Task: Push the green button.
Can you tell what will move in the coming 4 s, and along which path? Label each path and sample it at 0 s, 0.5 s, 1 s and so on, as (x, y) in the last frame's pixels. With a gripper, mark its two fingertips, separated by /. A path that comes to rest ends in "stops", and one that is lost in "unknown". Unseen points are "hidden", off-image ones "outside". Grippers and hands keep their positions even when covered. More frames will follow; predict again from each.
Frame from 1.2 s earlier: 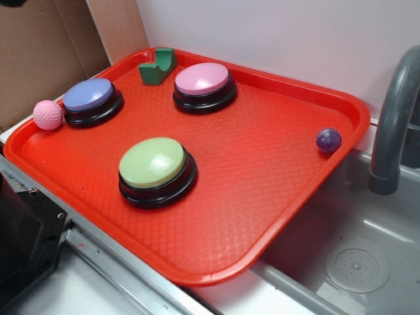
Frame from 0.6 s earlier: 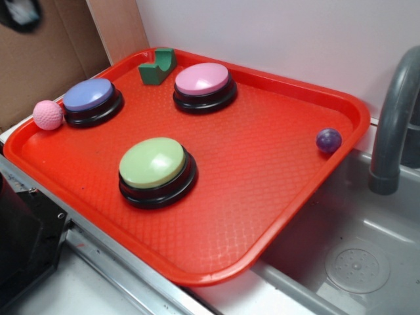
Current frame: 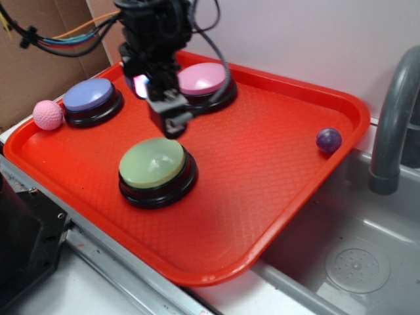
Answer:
green button: (157, 173) (157, 173) (157, 173) (158, 174) (142, 180) (135, 184) stops
robot's right gripper: (153, 108)/(176, 138) (156, 140)/(180, 179) (126, 136)/(148, 171) (145, 133)/(164, 165) (159, 151)/(179, 184) (146, 128)/(166, 162) (123, 115)/(145, 148) (106, 98)/(129, 128) (98, 88)/(122, 115)

